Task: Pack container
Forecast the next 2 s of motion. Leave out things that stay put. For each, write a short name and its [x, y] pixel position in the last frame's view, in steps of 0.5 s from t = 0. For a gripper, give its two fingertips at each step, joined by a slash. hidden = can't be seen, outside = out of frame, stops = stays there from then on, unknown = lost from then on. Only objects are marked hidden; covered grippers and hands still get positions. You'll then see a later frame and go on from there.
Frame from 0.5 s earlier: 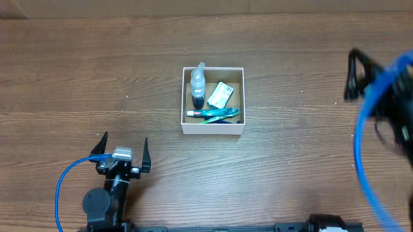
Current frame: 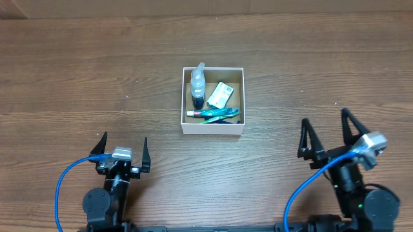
robot's right gripper: [304, 118]/[341, 110] [300, 126]/[336, 122] [293, 131]/[327, 128] stops

